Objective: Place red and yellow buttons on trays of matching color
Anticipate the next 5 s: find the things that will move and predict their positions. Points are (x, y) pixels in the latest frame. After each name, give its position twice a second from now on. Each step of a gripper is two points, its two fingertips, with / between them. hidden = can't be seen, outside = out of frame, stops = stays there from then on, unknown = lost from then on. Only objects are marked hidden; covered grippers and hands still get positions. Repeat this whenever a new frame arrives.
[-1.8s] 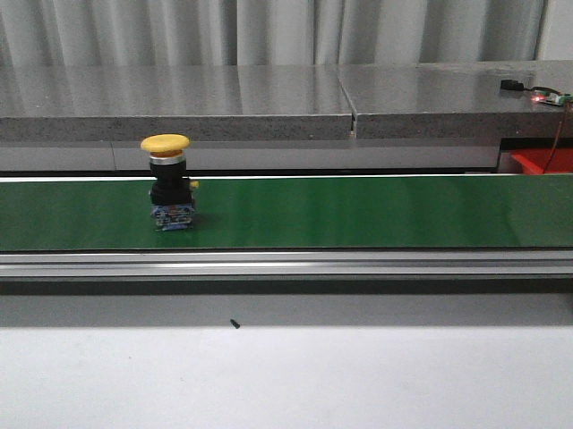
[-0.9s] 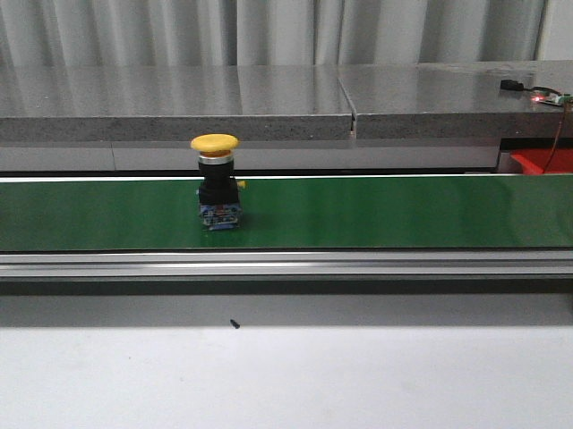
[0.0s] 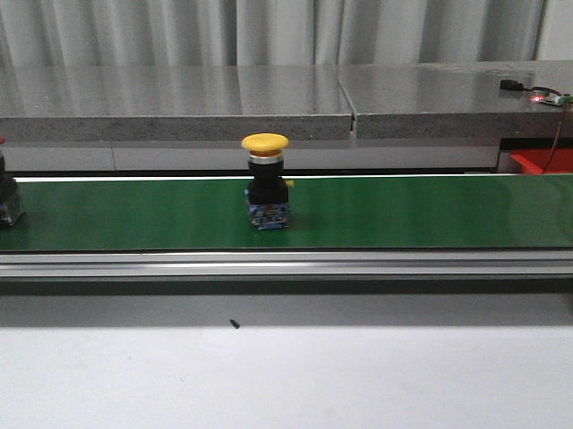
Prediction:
yellow push button: (268, 181) (298, 181) (328, 181) (359, 181) (388, 181) (436, 155) (496, 112) (533, 87) hidden hidden hidden
red push button: (3, 188) (19, 182) (47, 181) (76, 181) (104, 180) (130, 180) (157, 180) (186, 180) (214, 179) (241, 179) (268, 179)
robot's right gripper: outside outside outside (512, 53)/(556, 56) (405, 107)/(470, 109) (386, 151)/(443, 151) (409, 132)/(446, 131) outside outside stops

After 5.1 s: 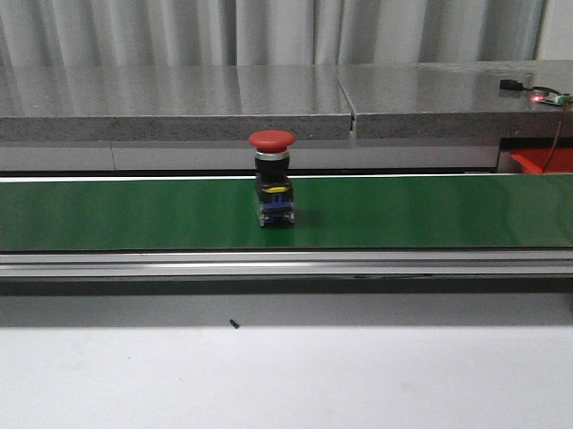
red push button: (274, 179) (302, 178) (329, 178) (357, 178) (385, 177) (411, 177) (437, 177) (460, 167) (470, 152) hidden hidden
robot's right gripper: outside outside outside outside outside (527, 109)/outside (446, 154)/(493, 149) (432, 159)/(462, 155) (511, 108)/(547, 104) outside outside

